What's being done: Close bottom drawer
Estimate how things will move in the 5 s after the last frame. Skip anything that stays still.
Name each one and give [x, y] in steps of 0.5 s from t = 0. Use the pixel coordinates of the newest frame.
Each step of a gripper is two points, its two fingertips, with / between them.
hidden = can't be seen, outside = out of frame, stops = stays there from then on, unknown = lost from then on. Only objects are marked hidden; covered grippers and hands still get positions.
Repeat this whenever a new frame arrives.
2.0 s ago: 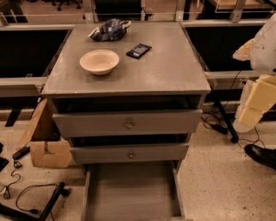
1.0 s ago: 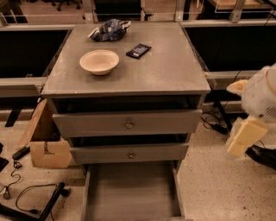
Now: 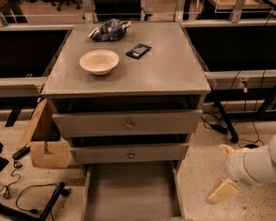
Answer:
robot gripper with yellow fingers: [220, 146]/[209, 202] [219, 152]/[207, 205] [214, 171]/[202, 215] [209, 187]/[197, 219] [204, 195]/[194, 219] [198, 203]/[194, 215] [193, 211]/[192, 215] [191, 219]/[190, 219] outside outside outside

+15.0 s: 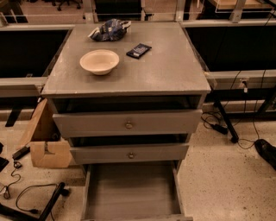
grey wooden drawer: [133, 191] [133, 190] [133, 190] [133, 190] [133, 190] [133, 190] [133, 190] [133, 189] [133, 187] [132, 185] [132, 183]

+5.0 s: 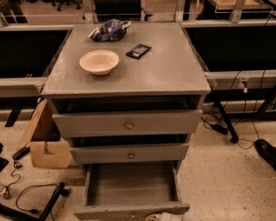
grey wooden drawer: [132, 183] [132, 182] [132, 180] [132, 178] [132, 175] [132, 172] [132, 171] [131, 169] [131, 168] stops
robot gripper with yellow fingers: [145, 219]/[145, 219] [144, 216]/[144, 218] [142, 213]/[142, 215] [140, 209]/[140, 212] [138, 204]/[138, 206] [136, 199]/[136, 201] [135, 197]/[135, 199] [134, 194]/[134, 196] [134, 192]/[134, 194] [134, 190]/[134, 192] [134, 187]/[135, 196]

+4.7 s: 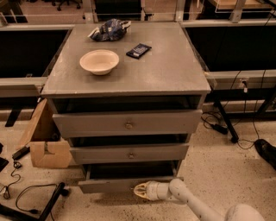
robot gripper with yellow fingers: [134, 189]/[134, 192] [134, 186]/[136, 198] [134, 183]/[139, 205] [134, 180]/[138, 206] [136, 185]/[137, 198] [139, 190]/[139, 192] [144, 187]/[144, 190] [148, 186]/[148, 189] [149, 190]/[149, 193] [151, 195]/[151, 198] [148, 195]/[148, 197]

